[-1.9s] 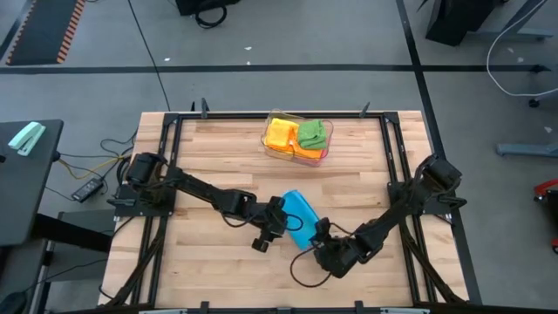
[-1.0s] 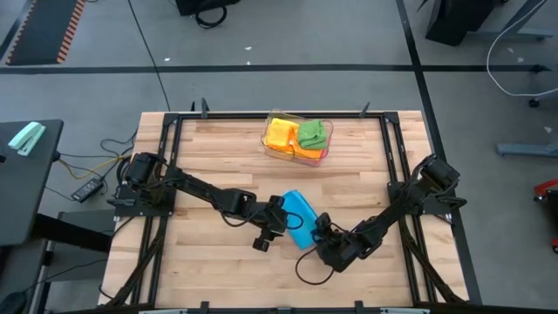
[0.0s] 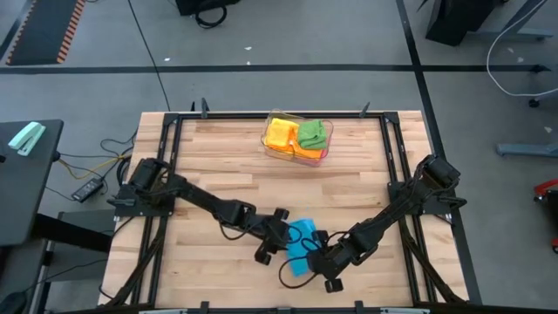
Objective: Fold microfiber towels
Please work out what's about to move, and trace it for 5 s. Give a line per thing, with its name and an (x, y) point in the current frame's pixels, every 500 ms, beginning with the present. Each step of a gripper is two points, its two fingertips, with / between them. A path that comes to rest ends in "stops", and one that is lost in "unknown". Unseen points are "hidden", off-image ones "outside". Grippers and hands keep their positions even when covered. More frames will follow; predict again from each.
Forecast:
blue microfiber towel: (301, 247) (300, 250) (299, 254) (301, 258) (302, 256) (303, 252) (304, 250) stops
robot's left gripper: (292, 239)/(288, 248) (291, 252)/(288, 259) (286, 244)/(284, 249) (289, 248)/(287, 253) (288, 249)/(287, 253) (288, 249)/(286, 252) (288, 249)/(286, 252) (279, 254)/(278, 257) (301, 249)/(300, 255) (298, 236)/(298, 245) (297, 232)/(298, 244)
robot's right gripper: (311, 267)/(311, 267) (307, 261)/(307, 261) (309, 273)/(309, 273) (309, 276)/(309, 275) (303, 257)/(303, 257) (300, 246)/(300, 246) (302, 241)/(301, 235) (302, 239)/(301, 231) (302, 239)/(301, 232) (301, 237)/(301, 230) (303, 233)/(303, 224)

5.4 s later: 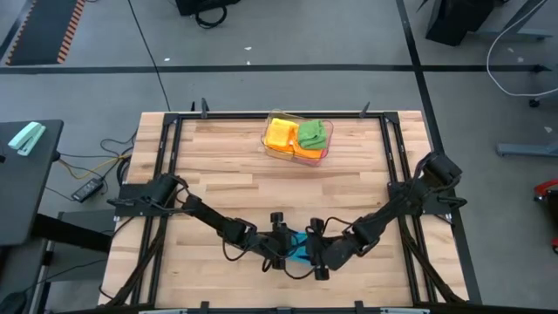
blue microfiber towel: (303, 247) (303, 247) (304, 248) (306, 248) (307, 249) (308, 249) (308, 248) (305, 247) (311, 243) (310, 222) (310, 209)
robot's right gripper: (297, 255)/(297, 245) (299, 261)/(299, 245) (305, 264)/(307, 248) (307, 256)/(310, 240) (312, 255)/(315, 240) (316, 258)/(319, 243) (314, 259)/(315, 245) (305, 252)/(307, 239) (314, 244)/(317, 232) (318, 210)/(325, 204) (316, 207)/(322, 199)

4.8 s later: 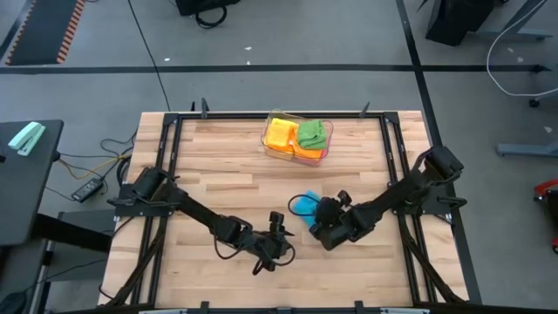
blue microfiber towel: (310, 208) (311, 209) (312, 209) (312, 209) (312, 209) (311, 209) (308, 204) (303, 182) (294, 157) (288, 142) (282, 126)
robot's left gripper: (294, 235)/(292, 246) (296, 219)/(295, 229) (296, 219)/(294, 229) (292, 219)/(290, 228) (291, 219)/(289, 228) (291, 219)/(289, 228) (284, 220)/(282, 228) (271, 210)/(270, 213) (258, 201)/(258, 202) (246, 188)/(246, 188) (236, 179)/(236, 180)
robot's right gripper: (313, 211)/(319, 204) (318, 225)/(320, 214) (323, 239)/(318, 224) (323, 231)/(316, 218) (326, 227)/(319, 215) (322, 220)/(317, 213) (317, 214)/(316, 213) (312, 191)/(311, 190) (294, 160)/(294, 159) (289, 132)/(289, 131) (283, 132)/(283, 131)

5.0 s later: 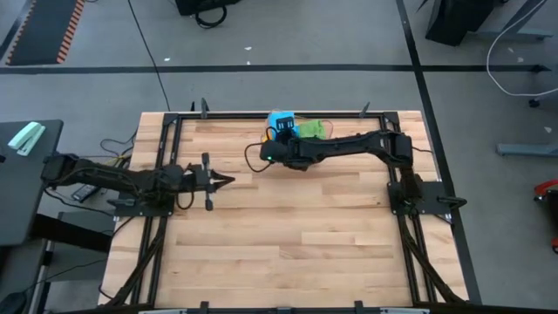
blue microfiber towel: (282, 126) (291, 115) (280, 132) stops
robot's left gripper: (236, 179)/(236, 180) (234, 179)/(234, 180) (234, 180)/(234, 181) (234, 180)/(234, 182) (234, 181)/(234, 182) (230, 179)/(230, 180) (221, 176)/(221, 177) (213, 172)/(213, 173) (210, 172)/(210, 173) (215, 176)/(215, 177) (217, 176)/(217, 180)
robot's right gripper: (283, 132)/(283, 131) (290, 122)/(290, 120) (281, 142)/(281, 141) (276, 151)/(276, 145) (280, 152)/(280, 142) (290, 158)/(293, 149) (306, 175)/(308, 165) (332, 182)/(331, 171) (343, 184)/(342, 174) (341, 188)/(340, 178) (341, 190)/(340, 181)

